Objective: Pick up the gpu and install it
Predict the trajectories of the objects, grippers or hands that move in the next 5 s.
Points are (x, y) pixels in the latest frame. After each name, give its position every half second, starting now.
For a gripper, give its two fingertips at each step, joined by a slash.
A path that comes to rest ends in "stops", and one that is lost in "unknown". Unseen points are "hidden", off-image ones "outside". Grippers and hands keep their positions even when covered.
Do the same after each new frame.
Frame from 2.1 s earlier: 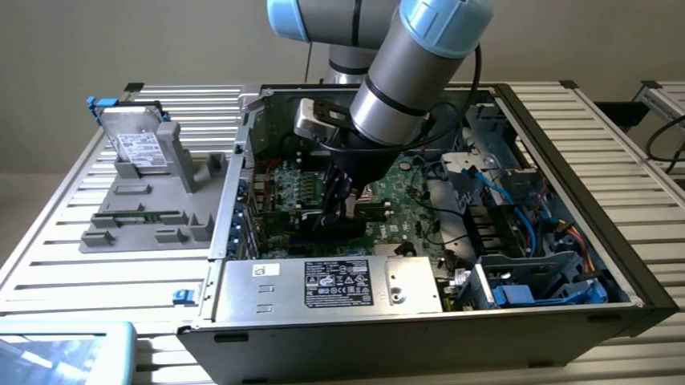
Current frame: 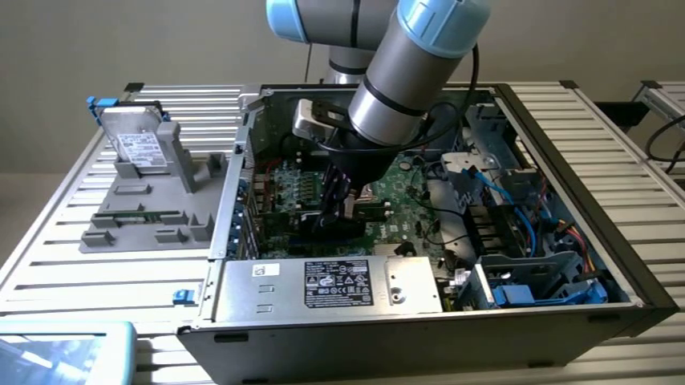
gripper: (319, 220)/(319, 230) (319, 221)/(319, 230) (319, 221)/(319, 230) (319, 221)/(319, 230) (319, 221)/(319, 230) (320, 220)/(320, 231) (322, 220)/(323, 232) (324, 220)/(324, 232) (324, 216)/(324, 233) (325, 210)/(326, 233) (326, 203)/(326, 226)

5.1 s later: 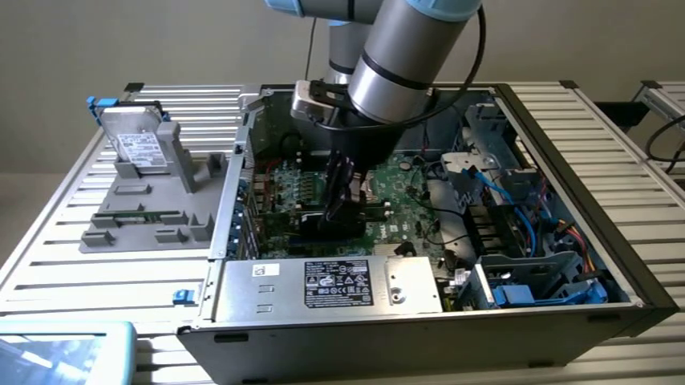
gripper: (326, 202)/(327, 225) (325, 195)/(326, 217) (321, 190)/(321, 213) (320, 189)/(321, 212) (321, 189)/(321, 212) (321, 189)/(321, 212) (320, 190)/(321, 211) (321, 196)/(321, 207) (330, 202)/(330, 203) (331, 203)/(331, 204) (324, 203)/(324, 204)

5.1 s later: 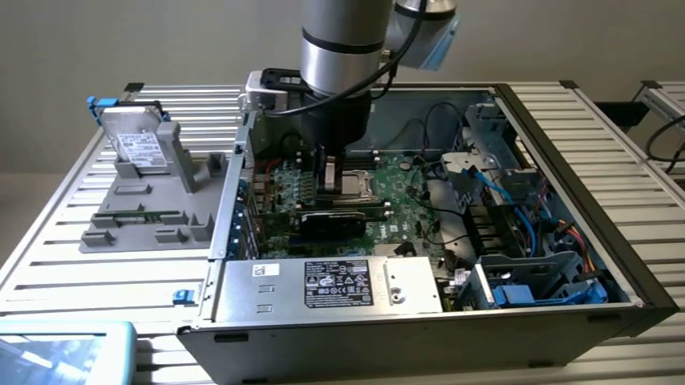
gripper: (322, 203)/(322, 204) (317, 204)/(317, 205) (313, 205)/(313, 206) (307, 205)/(307, 206) (307, 205)/(307, 206) (304, 207)/(304, 208) (304, 207)/(304, 208) (303, 209)/(303, 210) (303, 211)/(303, 212) (303, 212)/(303, 213) (313, 206)/(313, 207)

